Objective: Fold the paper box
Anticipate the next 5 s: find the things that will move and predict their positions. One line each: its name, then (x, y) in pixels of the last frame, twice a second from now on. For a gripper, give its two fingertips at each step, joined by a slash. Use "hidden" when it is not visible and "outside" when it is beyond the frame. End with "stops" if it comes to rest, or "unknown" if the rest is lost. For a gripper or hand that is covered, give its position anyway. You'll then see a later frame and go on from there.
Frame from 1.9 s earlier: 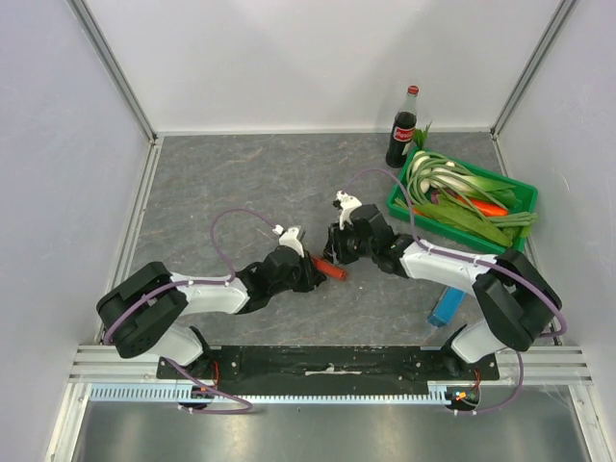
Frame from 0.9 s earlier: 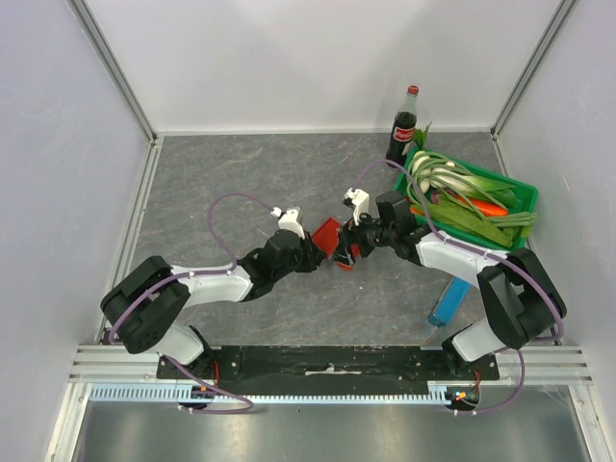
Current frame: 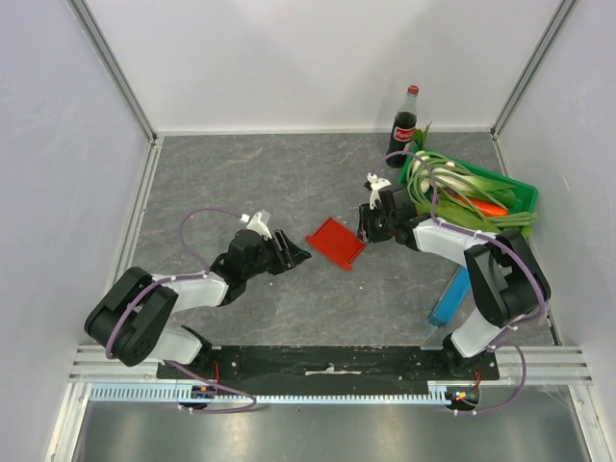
red paper box: (335, 244) (335, 244) (335, 244) (334, 243) (334, 242) (332, 247) (324, 255) (319, 264) (319, 269) (323, 271) (328, 274)
robot's left gripper: (298, 258)/(309, 254) (298, 253)/(309, 249) (291, 241)/(305, 235) (297, 223)/(311, 219) (308, 231)/(320, 228) (321, 234)/(325, 232) (313, 245)/(316, 242) (305, 267)/(308, 261) (302, 268)/(306, 262) (282, 255)/(294, 245) (286, 254)/(296, 257)
robot's right gripper: (358, 235)/(367, 233) (363, 245)/(372, 244) (362, 241)/(373, 241) (360, 242)/(365, 242) (362, 243)/(366, 243) (363, 242)/(368, 242) (330, 262)/(351, 244) (320, 287)/(331, 264) (323, 280)/(327, 273) (336, 280)/(340, 274) (333, 278)/(336, 273)

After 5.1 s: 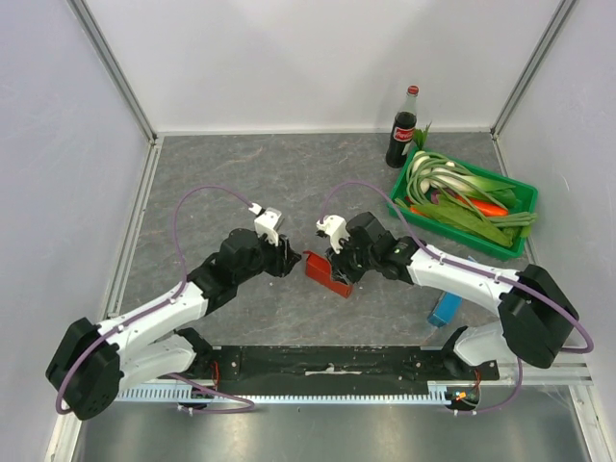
robot's left gripper: (290, 251)/(299, 255) (300, 251)/(308, 258) (306, 245)/(313, 252) (307, 246)/(314, 253) (303, 242)/(309, 249) (304, 248)/(310, 255) (308, 249)/(312, 253) stops

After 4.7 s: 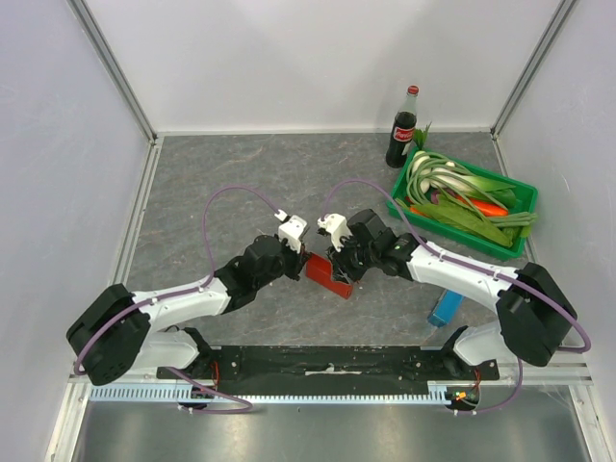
robot's right gripper: (333, 277)/(337, 272) (332, 273)/(335, 268) (332, 272)/(341, 260) (340, 257)/(354, 245) (357, 262)/(363, 258) (357, 263)/(360, 260) (357, 263)/(361, 259) (360, 263)/(360, 263) stops

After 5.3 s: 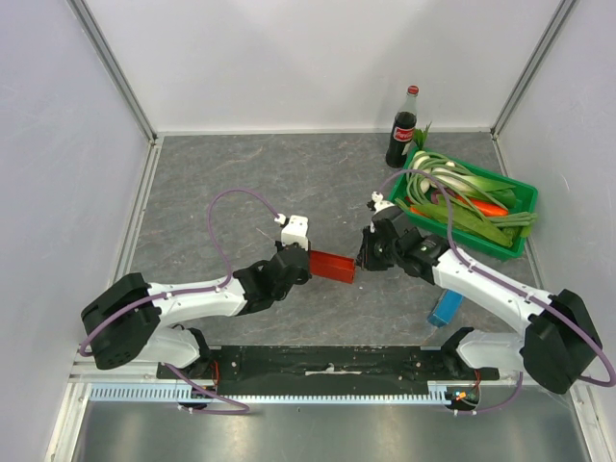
robot's right gripper: (354, 263)/(354, 263) (354, 261)/(354, 261) (356, 261)/(356, 261) (357, 259)/(357, 259) (357, 258)/(357, 258) (355, 272)/(366, 269) (344, 257)/(369, 246) (349, 247)/(371, 260) (341, 253)/(352, 274) (341, 250)/(348, 274) (341, 252)/(347, 273)

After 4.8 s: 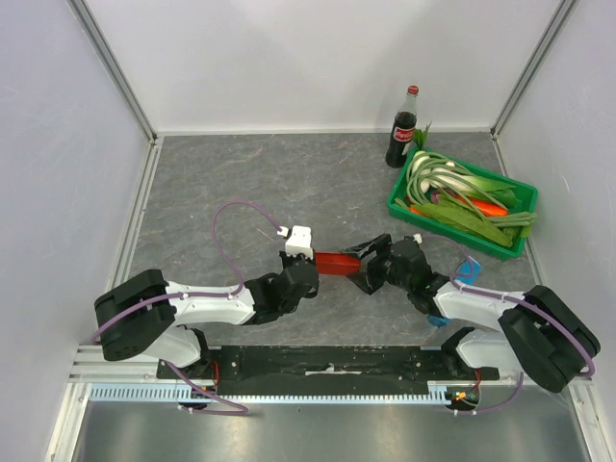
red paper box: (337, 264) (337, 264) (337, 262) (334, 259) (331, 255) (331, 254) (330, 253) (331, 252) (332, 248) stops
robot's left gripper: (312, 256)/(312, 256) (312, 256)/(312, 256) (312, 256)/(312, 256) (307, 270)/(316, 272) (296, 275)/(317, 283) (294, 251)/(312, 248) (299, 246)/(312, 243) (305, 246)/(310, 244) (309, 239)/(310, 239) (309, 233)/(310, 233) (308, 233)/(309, 233)
robot's right gripper: (341, 251)/(347, 273) (341, 252)/(344, 269) (340, 254)/(342, 264) (339, 254)/(340, 262) (336, 252)/(336, 258) (336, 253)/(336, 256) (335, 252)/(335, 255) (335, 252)/(335, 254) (335, 250)/(336, 253) (334, 256)/(349, 265) (349, 246)/(359, 250)

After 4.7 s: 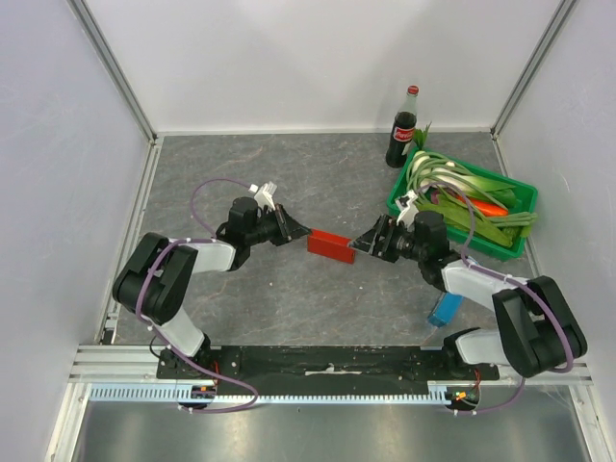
red paper box: (331, 246) (331, 245) (330, 245) (328, 248) (326, 249) (303, 246) (292, 246) (286, 245) (235, 228) (187, 221) (166, 218)
robot's left gripper: (309, 233)/(309, 233) (309, 234)/(309, 234) (307, 237)/(307, 237) (284, 268)/(294, 267) (278, 272)/(292, 271) (281, 266)/(293, 266) (290, 239)/(310, 252) (288, 238)/(299, 248) (236, 217)/(248, 223) (181, 213)/(195, 216) (167, 218)/(181, 220)
robot's right gripper: (349, 246)/(362, 250) (350, 248)/(358, 251) (351, 245)/(360, 248) (359, 258)/(372, 257) (349, 252)/(362, 252) (309, 234)/(317, 232) (381, 227)/(401, 228) (384, 233)/(405, 232) (383, 236)/(405, 234) (381, 237)/(401, 234) (379, 239)/(399, 237)

